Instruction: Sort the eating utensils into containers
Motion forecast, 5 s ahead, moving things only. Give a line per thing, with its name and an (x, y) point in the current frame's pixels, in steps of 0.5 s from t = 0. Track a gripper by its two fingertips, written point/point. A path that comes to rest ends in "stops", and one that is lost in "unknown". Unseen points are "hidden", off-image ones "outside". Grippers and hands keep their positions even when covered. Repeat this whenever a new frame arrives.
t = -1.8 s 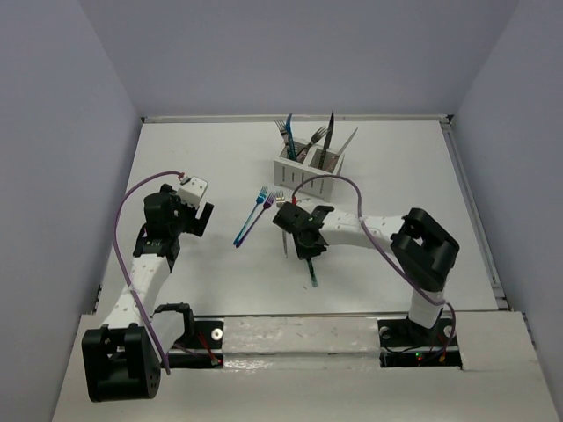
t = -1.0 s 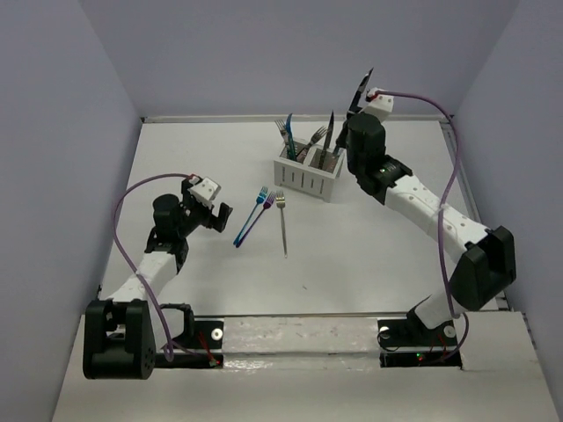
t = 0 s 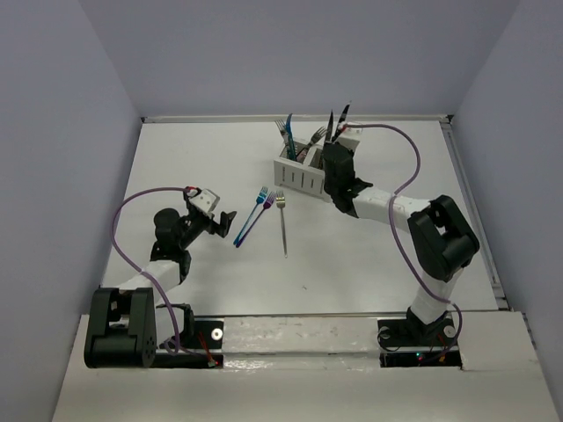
knife with green handle: (335, 138) (337, 146) (339, 152) stops
silver fork: (282, 223) (282, 223) (282, 223) (282, 223) (288, 226) (293, 188) (292, 135) (288, 125) (292, 119) (291, 138) (291, 144)
left gripper: (235, 213)/(194, 190) (234, 212)/(194, 189) (234, 211)/(194, 189) (234, 211)/(194, 189) (234, 211)/(194, 190) (235, 209)/(195, 187) (238, 206)/(199, 182) (241, 207)/(202, 181) (241, 207)/(202, 181) (242, 206)/(204, 180) (244, 203)/(214, 177)
right gripper: (330, 144)/(336, 146) (303, 173)/(314, 175) (277, 207)/(294, 207) (273, 228)/(291, 225) (283, 221)/(292, 220) (291, 186)/(295, 184) (291, 139)/(295, 135) (285, 131)/(291, 130) (290, 129)/(296, 128) (289, 143)/(296, 141) (291, 141)/(303, 139)

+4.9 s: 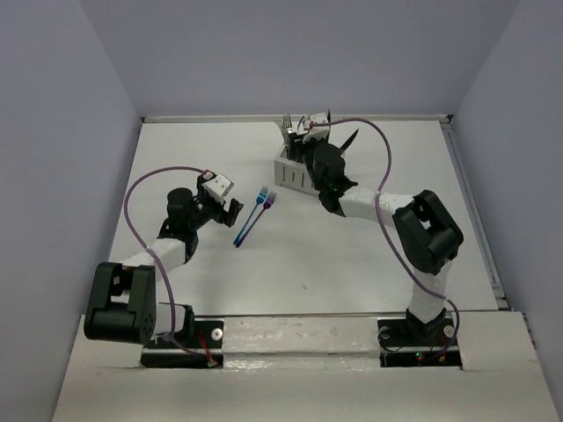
blue fork: (251, 215) (251, 215) (247, 212) (239, 210) (226, 203) (217, 178) (216, 170) (215, 168) (214, 169) (231, 165) (271, 145)
left gripper: (242, 205)/(209, 176) (255, 196)/(243, 185) (252, 205)/(245, 199) (244, 209)/(240, 205) (231, 201)/(227, 197) (222, 174)/(217, 171) (219, 166)/(214, 162) (218, 164)/(214, 160) (219, 165)/(213, 161) (224, 177)/(202, 164) (232, 200)/(189, 175)
right gripper: (289, 141)/(301, 139) (302, 146)/(316, 141) (302, 164)/(317, 166) (302, 170)/(317, 173) (281, 169)/(300, 170) (241, 165)/(265, 160) (222, 165)/(246, 157) (216, 161)/(234, 152) (213, 157)/(224, 151) (226, 151)/(233, 147) (267, 130)/(273, 128)

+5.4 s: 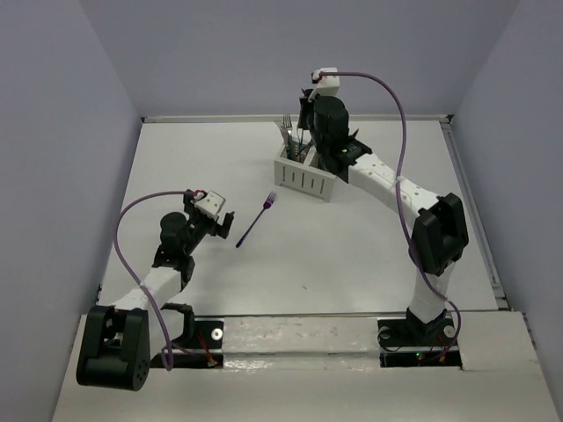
blue fork: (303, 123) (300, 131) (298, 140) (297, 145) (297, 145) (297, 145) (297, 145) (297, 145) (297, 145) hidden (297, 145)
purple fork: (257, 219) (257, 219) (257, 219) (257, 219) (257, 219) (269, 226) (286, 239) (279, 226) (275, 192) (291, 138) (296, 140)
left gripper: (232, 214)/(191, 193) (231, 212)/(188, 194) (228, 209)/(184, 194) (226, 207)/(180, 195) stops
right gripper: (300, 105)/(305, 103) (279, 137)/(294, 133) (259, 173)/(283, 166) (245, 205)/(271, 200) (248, 214)/(266, 210) (264, 220)/(273, 219) (279, 234)/(286, 232) (275, 225)/(281, 222) (273, 195)/(278, 192) (288, 142)/(294, 142) (292, 145)/(299, 145)

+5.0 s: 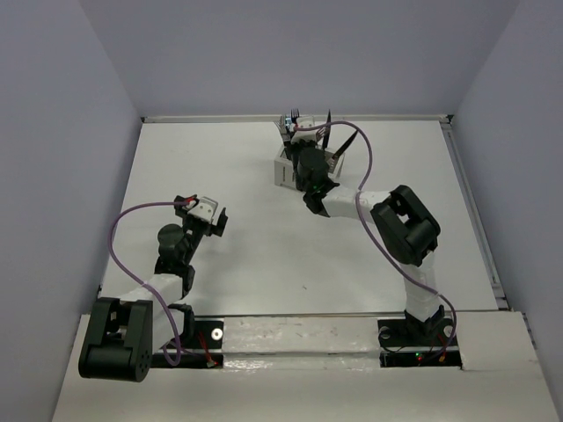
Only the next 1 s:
right gripper: (292, 145)/(299, 145) (293, 117)/(345, 109) (413, 163)/(431, 175)

